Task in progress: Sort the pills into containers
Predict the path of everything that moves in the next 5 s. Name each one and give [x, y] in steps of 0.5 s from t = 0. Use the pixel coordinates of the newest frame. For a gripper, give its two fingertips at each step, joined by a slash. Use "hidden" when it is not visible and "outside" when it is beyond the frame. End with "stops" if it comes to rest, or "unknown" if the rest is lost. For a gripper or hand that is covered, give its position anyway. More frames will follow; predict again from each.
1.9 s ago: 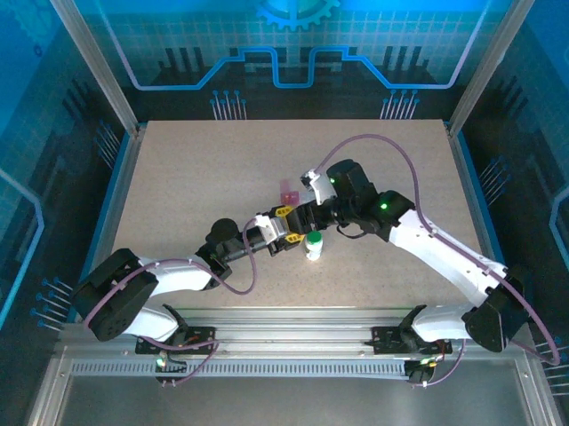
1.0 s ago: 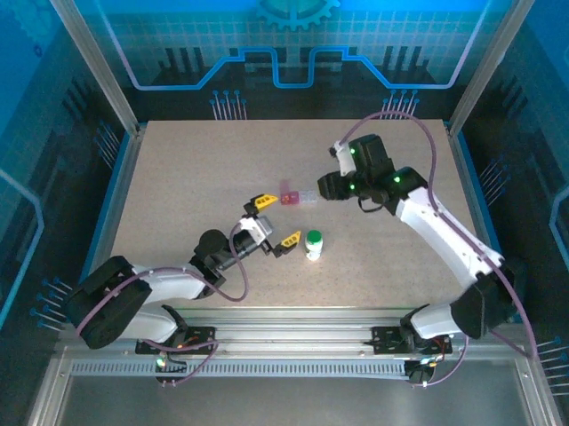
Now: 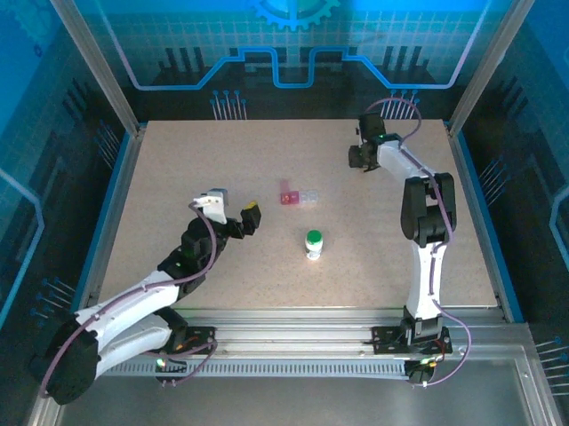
robot's left gripper: [222, 200]/[253, 203] [224, 198]/[254, 197] [222, 188]/[250, 182] [238, 187]/[259, 177] [254, 183]/[272, 176] [260, 183]/[275, 177] [264, 187]/[278, 181] [266, 194]/[280, 189] [267, 200]/[281, 196] [274, 204]/[287, 200] [279, 203]/[286, 201]
robot's right gripper: [355, 161]/[368, 160] [354, 162]/[375, 162] [357, 154]/[378, 155] [309, 189]/[324, 189] [305, 194]/[319, 193] stops

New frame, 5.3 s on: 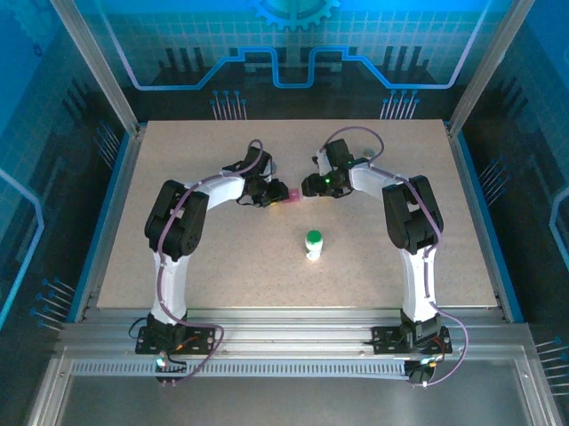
robot's left gripper: [278, 201]/[285, 199] [267, 174]/[277, 171] [253, 190]/[265, 187] [275, 172]/[286, 179] [288, 177]/[296, 189] [291, 180]/[296, 196] [295, 187]/[298, 203] [294, 189]/[296, 203] stops
robot's right gripper: [305, 192]/[317, 192] [307, 185]/[322, 185] [310, 181]/[324, 176] [314, 187]/[325, 187] [310, 188]/[319, 189] stops

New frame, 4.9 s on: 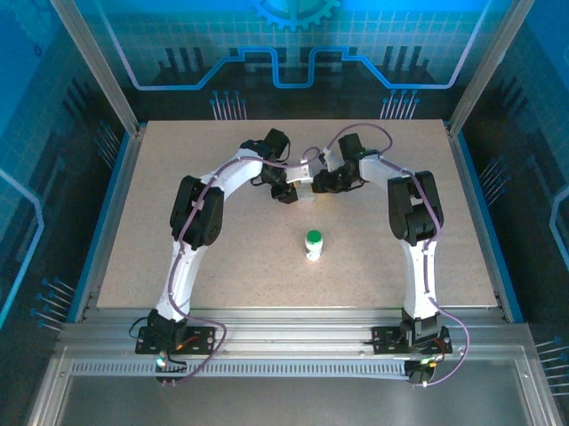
pink and clear pill organizer: [296, 194] [297, 197] [294, 207] stops
robot's left gripper: [294, 192]/[296, 200] [294, 196]/[295, 203] [291, 204]/[293, 212] [296, 207]/[299, 215] [296, 206]/[298, 215] [294, 206]/[296, 214] [291, 204]/[294, 211] [287, 194]/[291, 202] [283, 188]/[288, 197] [283, 177]/[290, 188] [241, 147]/[263, 159]
robot's right gripper: [312, 191]/[317, 191] [314, 192]/[320, 192] [311, 196]/[319, 198] [313, 193]/[317, 194] [307, 203]/[309, 204] [303, 203]/[305, 204] [304, 204]/[305, 204] [304, 204]/[305, 204] [304, 204]/[306, 204] [308, 196]/[312, 197] [308, 197]/[327, 191]

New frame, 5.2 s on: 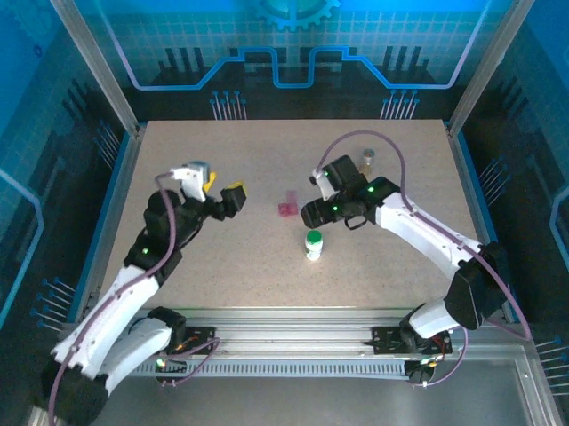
white pill bottle with green cap: [314, 245] [314, 245] [314, 245] [312, 246] [310, 226] [305, 209] [296, 220] [294, 222] [295, 221] [297, 219] [300, 211]
robot's left gripper: [216, 174]/[242, 182] [206, 205]/[231, 206] [206, 210]/[232, 208] [208, 211]/[233, 208] [249, 216]/[270, 227] [285, 219]/[294, 243] [296, 217]/[300, 241] [300, 220]/[302, 242] [301, 225]/[303, 243] [302, 223]/[304, 240] [305, 215]/[308, 232]
robot's right gripper: [308, 217]/[329, 208] [304, 242]/[324, 229] [306, 251]/[324, 238] [306, 249]/[319, 240] [308, 231]/[319, 221] [305, 215]/[311, 202] [297, 226]/[300, 213] [295, 227]/[299, 214] [295, 230]/[299, 216] [297, 228]/[304, 208] [320, 217]/[331, 188]

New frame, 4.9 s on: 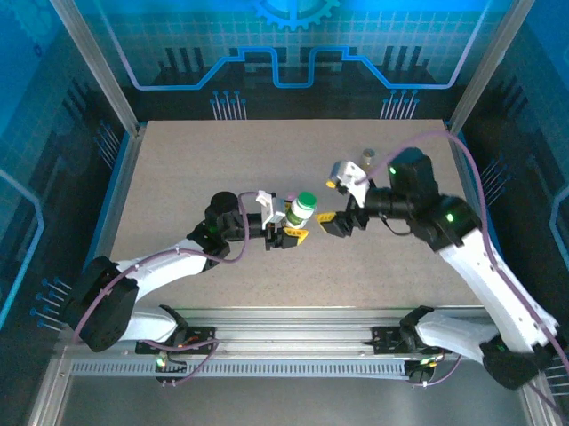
white pill bottle with green cap: [300, 210] [300, 215] [300, 226] [299, 230] [299, 228] [299, 230] [299, 233] stops
robot's left gripper: [304, 216]/[307, 233] [305, 220]/[306, 237] [308, 234]/[305, 252] [307, 233]/[303, 251] [307, 232]/[303, 250] [306, 234]/[303, 251] [305, 234]/[302, 252] [304, 234]/[302, 252] [304, 235]/[302, 253] [304, 237]/[302, 254] [302, 243]/[300, 260]
robot's right gripper: [317, 216]/[328, 186] [306, 217]/[312, 190] [301, 222]/[299, 198] [303, 233]/[298, 207] [302, 230]/[299, 212] [300, 225]/[298, 214] [302, 214]/[302, 211] [313, 240]/[309, 212] [301, 233]/[298, 211] [300, 238]/[296, 222] [304, 228]/[303, 224]

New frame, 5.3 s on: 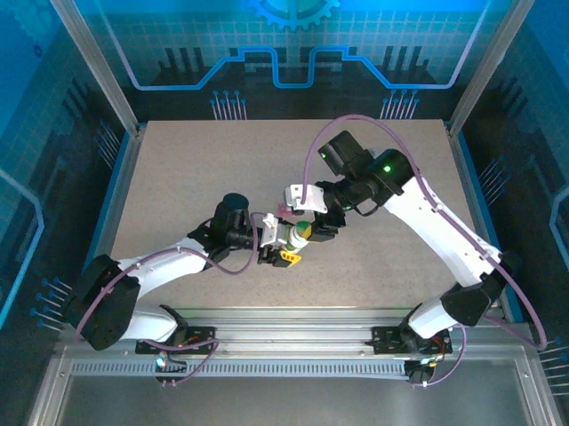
white pill bottle with green cap: [298, 237] [298, 236] [299, 235] [297, 226] [295, 215] [293, 204] [293, 206] [293, 207] [295, 212] [298, 219] [300, 224]
robot's left gripper: [302, 241]/[300, 258] [304, 237]/[302, 255] [304, 237]/[303, 255] [306, 229]/[308, 247] [298, 208]/[305, 223] [297, 205]/[305, 220] [299, 211]/[306, 226] [298, 213]/[304, 228] [298, 212]/[305, 229] [305, 222]/[307, 249] [304, 225]/[303, 250]
robot's right gripper: [305, 235]/[301, 211] [309, 210]/[314, 184] [302, 212]/[308, 187] [305, 207]/[315, 183] [316, 225]/[330, 200] [296, 220]/[308, 203] [289, 217]/[298, 203] [289, 218]/[297, 206] [294, 217]/[299, 206] [298, 228]/[298, 213] [304, 234]/[301, 217]

